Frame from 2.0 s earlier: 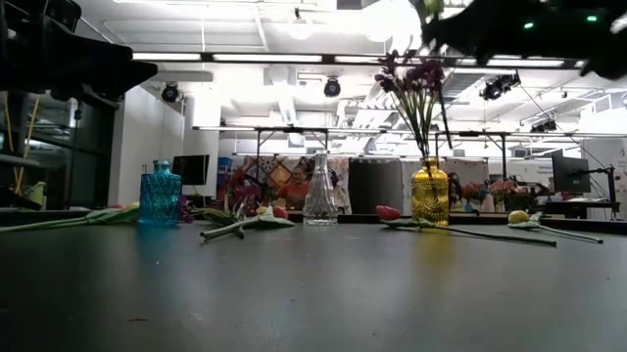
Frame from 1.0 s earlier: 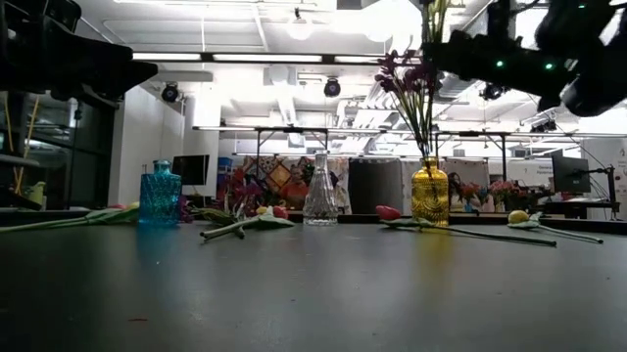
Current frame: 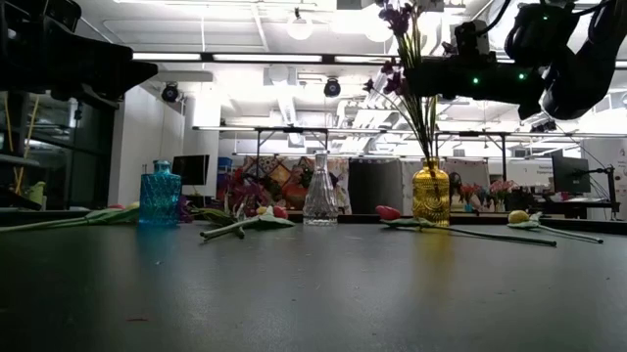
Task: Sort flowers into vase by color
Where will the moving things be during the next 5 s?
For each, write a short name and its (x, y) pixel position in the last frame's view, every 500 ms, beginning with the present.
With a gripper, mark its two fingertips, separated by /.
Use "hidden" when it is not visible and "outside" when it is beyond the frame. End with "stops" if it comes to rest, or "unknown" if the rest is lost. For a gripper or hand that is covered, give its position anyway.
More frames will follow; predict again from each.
purple flower bunch: (418, 78) (424, 78) (429, 76) (433, 72) (427, 83) (425, 92) (424, 94) (425, 91) (427, 88) stops
right gripper: (406, 73)/(408, 79) (403, 71)/(405, 76) (401, 68)/(404, 73) (402, 60)/(405, 65) (392, 81)/(396, 85) (386, 89)/(390, 91) (385, 92)/(389, 94) (400, 85)/(404, 87) (411, 75)/(415, 77) (420, 66)/(424, 68) (423, 66)/(427, 69)

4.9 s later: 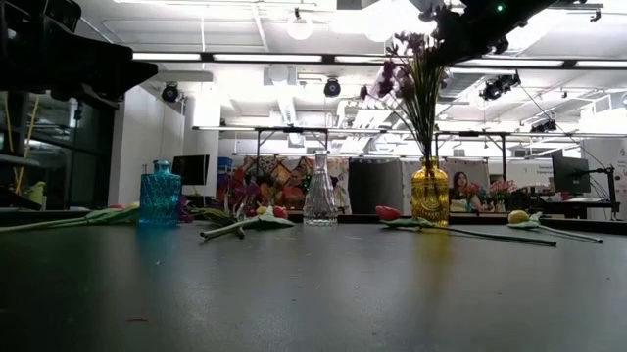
purple flower bunch: (431, 85) (430, 104) (429, 108) stops
right gripper: (423, 62)/(427, 65) (420, 84)/(424, 86) (417, 84)/(422, 86) (424, 68)/(434, 77) (437, 43)/(454, 55) (439, 19)/(459, 28) (434, 10)/(457, 16) (411, 59)/(438, 69) (411, 137)/(438, 141) (421, 210)/(445, 205) (422, 232)/(439, 225)

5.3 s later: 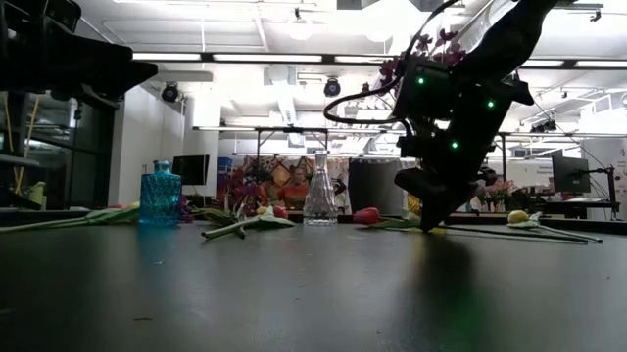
red tulip: (458, 229) (321, 118) (323, 31) (309, 71) (310, 78) (312, 85) (313, 96) (313, 114) (312, 132) (312, 139) (312, 139)
right gripper: (424, 232)/(430, 228) (309, 103)/(313, 105) (320, 12)/(326, 14) (301, 61)/(311, 61) (302, 66)/(312, 66) (304, 72)/(314, 72) (296, 85)/(309, 86) (275, 110)/(293, 114) (254, 135)/(278, 142) (249, 172)/(277, 176) (253, 188)/(277, 196)

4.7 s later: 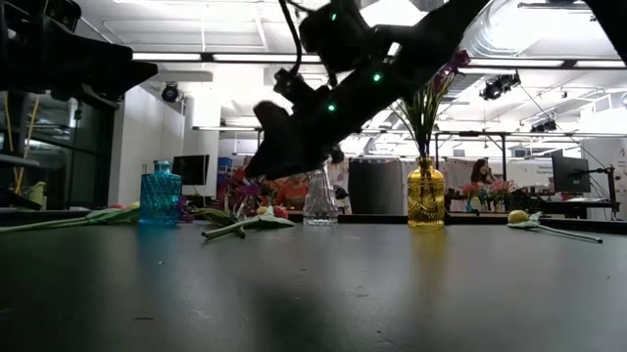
red tulip: (253, 222) (253, 222) (253, 222) (255, 223) (256, 223) (256, 223) (256, 224) (270, 224) (310, 189) (346, 157) (347, 124)
purple flower bunch: (221, 213) (221, 213) (221, 213) (221, 213) (221, 213) (221, 213) (222, 214) (229, 215) (233, 217) stops
yellow tulip: (245, 223) (245, 223) (245, 223) (246, 224) (247, 224) (247, 224) (248, 224) (262, 224) (280, 224) (286, 224) (286, 224)
right gripper: (245, 176)/(268, 179) (258, 196)/(283, 207) (250, 200)/(274, 211) (250, 212)/(273, 216) (254, 210)/(276, 212) (255, 206)/(277, 209) (253, 216)/(275, 220) (260, 223)/(272, 226) (275, 188)/(280, 189) (303, 150)/(308, 152) (316, 111)/(321, 112)

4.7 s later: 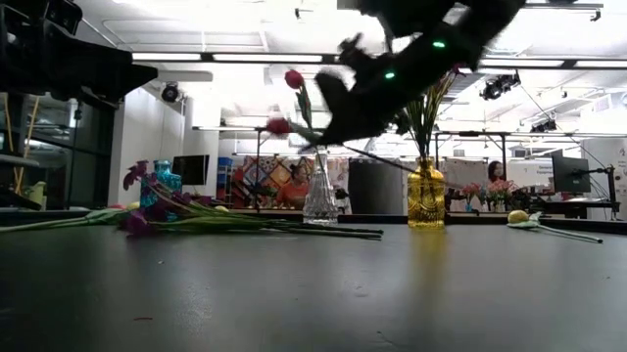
red tulip: (357, 152) (341, 106) (326, 59) (321, 57) (321, 65) (319, 65) (308, 68) (305, 74) (308, 77) stops
right gripper: (317, 141)/(322, 143) (315, 92)/(321, 92) (313, 43)/(319, 42) (314, 39)/(320, 37) (313, 45)/(320, 43) (311, 45)/(318, 43) (298, 47)/(304, 46) (297, 54)/(303, 52) (303, 60)/(309, 58) (305, 53)/(310, 51) (304, 60)/(310, 58)

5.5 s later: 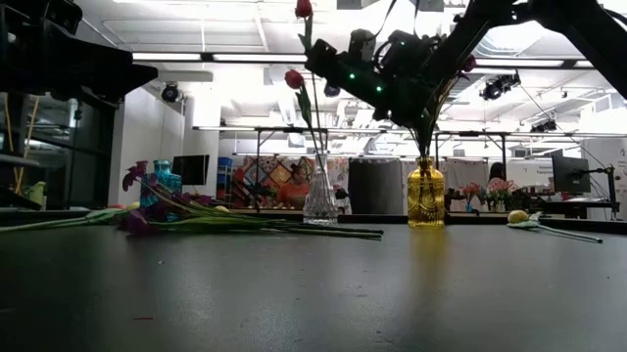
red tulip: (312, 78) (311, 83) (310, 86) (310, 87) (311, 108) (312, 122) stops
right gripper: (308, 61)/(313, 59) (304, 65)/(310, 63) (302, 66)/(308, 64) (301, 67)/(308, 65) (298, 67)/(314, 63) (295, 64)/(316, 61) (297, 66)/(322, 66) (300, 52)/(327, 57) (303, 27)/(333, 37) (311, 0)/(349, 17) (308, 2)/(344, 39)

